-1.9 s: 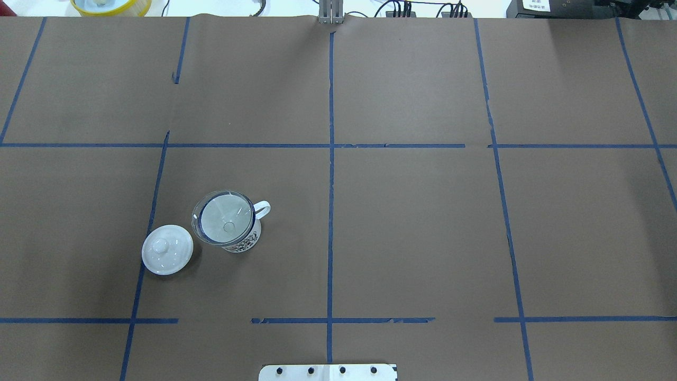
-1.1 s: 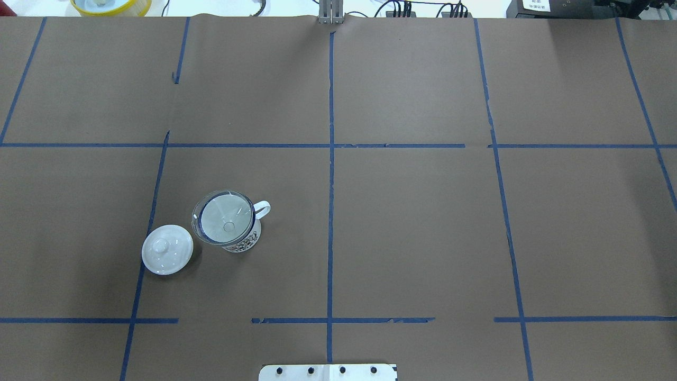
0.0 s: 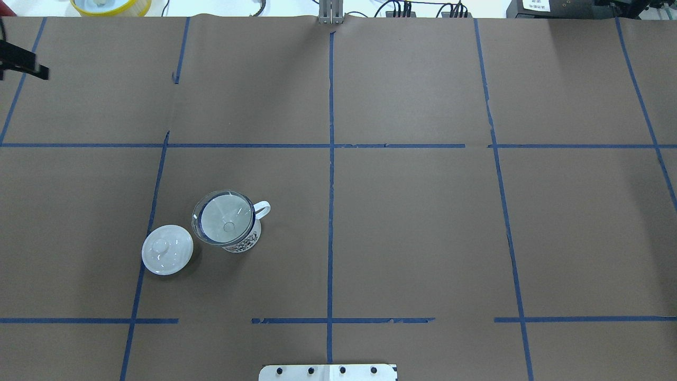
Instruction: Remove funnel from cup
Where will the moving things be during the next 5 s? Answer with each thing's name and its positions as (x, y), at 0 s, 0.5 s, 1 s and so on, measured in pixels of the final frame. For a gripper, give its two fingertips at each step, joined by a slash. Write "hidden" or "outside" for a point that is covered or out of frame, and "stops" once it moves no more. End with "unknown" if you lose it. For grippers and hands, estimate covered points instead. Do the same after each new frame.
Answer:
clear glass funnel: (223, 219) (223, 219) (223, 219) (223, 219) (224, 219) (221, 211) (207, 187) (205, 139) (212, 87) (208, 74) (207, 80)
robot's left gripper: outside/(40, 73) (126, 134)/(171, 125) (209, 191)/(254, 181) (227, 210)/(267, 202) (239, 214)/(266, 210) (252, 212)/(254, 212) (242, 196)/(244, 195) (230, 112)/(231, 111) (222, 52)/(223, 51) (208, 47)/(208, 45) (207, 58)/(208, 56)

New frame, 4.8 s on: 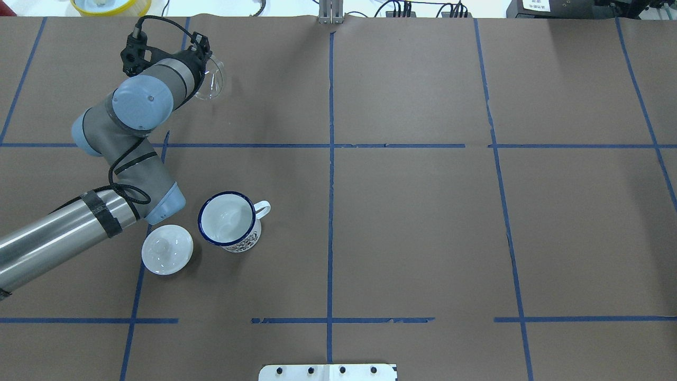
robot's left gripper: (207, 54)/(208, 52) (208, 65)/(210, 57) (203, 67)/(218, 39) (157, 72)/(190, 47) (44, 115)/(94, 104) (48, 205)/(99, 203) (102, 231)/(148, 230) (128, 241)/(171, 239) (135, 243)/(176, 241) (147, 241)/(183, 240) (150, 241)/(183, 239)

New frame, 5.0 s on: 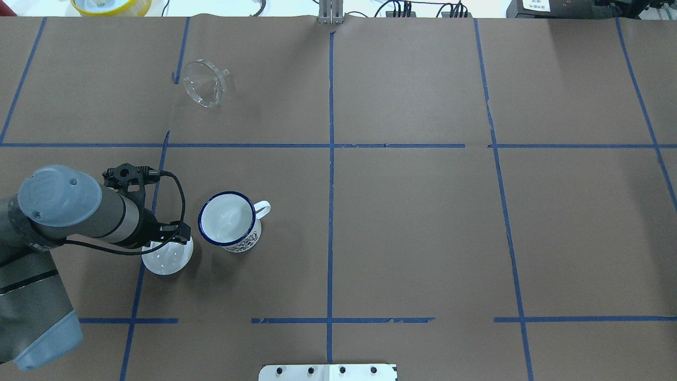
white lid with knob: (167, 250) (168, 250) (167, 249) (163, 248) (166, 239) (182, 225) (201, 217) (221, 210) stops
robot's left gripper: (150, 241)/(183, 239) (148, 244)/(182, 242) (155, 245)/(175, 244) (156, 244)/(172, 243) (137, 240)/(155, 238) (179, 215)/(197, 213) (209, 205)/(226, 203) stops

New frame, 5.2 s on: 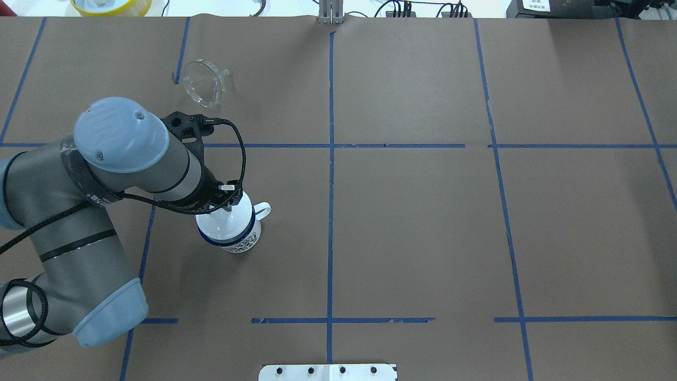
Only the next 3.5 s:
robot's left gripper: (210, 208)/(228, 206) (207, 211)/(226, 209) (192, 210)/(236, 206) (132, 169)/(179, 173) outside outside outside outside

